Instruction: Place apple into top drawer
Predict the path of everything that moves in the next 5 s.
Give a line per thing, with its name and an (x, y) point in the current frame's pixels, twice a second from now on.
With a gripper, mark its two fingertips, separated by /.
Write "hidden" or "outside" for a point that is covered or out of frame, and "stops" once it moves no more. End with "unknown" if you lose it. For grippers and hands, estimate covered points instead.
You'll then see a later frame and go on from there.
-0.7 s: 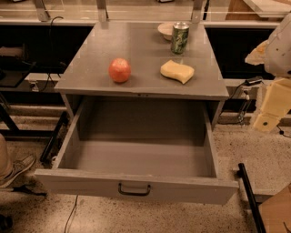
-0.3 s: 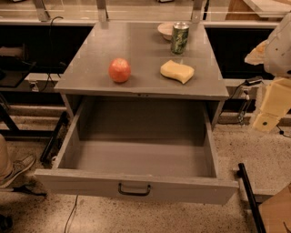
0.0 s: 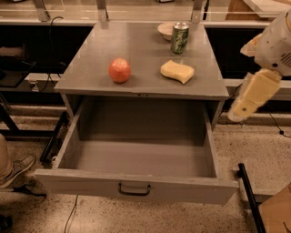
robot gripper with yellow fingers: (233, 118)/(242, 51) (197, 90)/(219, 37) (184, 78)/(212, 31) (176, 77)/(205, 31) (155, 82)/(182, 38) (130, 81)/(158, 41) (114, 82)/(142, 46) (109, 84)/(137, 50) (106, 83)/(132, 54) (106, 81)/(123, 61) (106, 79)/(118, 64)

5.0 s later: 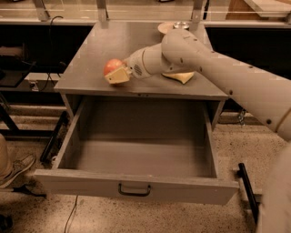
red apple: (115, 71) (126, 75) (132, 89) (132, 98) (131, 116) (129, 132) (124, 135) (119, 138) (113, 138) (110, 137) (106, 144)
robot gripper with yellow fingers: (106, 79)/(118, 64) (118, 85)/(129, 68) (123, 101)/(134, 81) (123, 110)/(134, 90) (122, 127)/(133, 108) (120, 141)/(130, 124) (115, 144)/(125, 127) (109, 146)/(120, 131) (104, 146)/(115, 131) (101, 144)/(111, 130) (100, 148)/(121, 126)

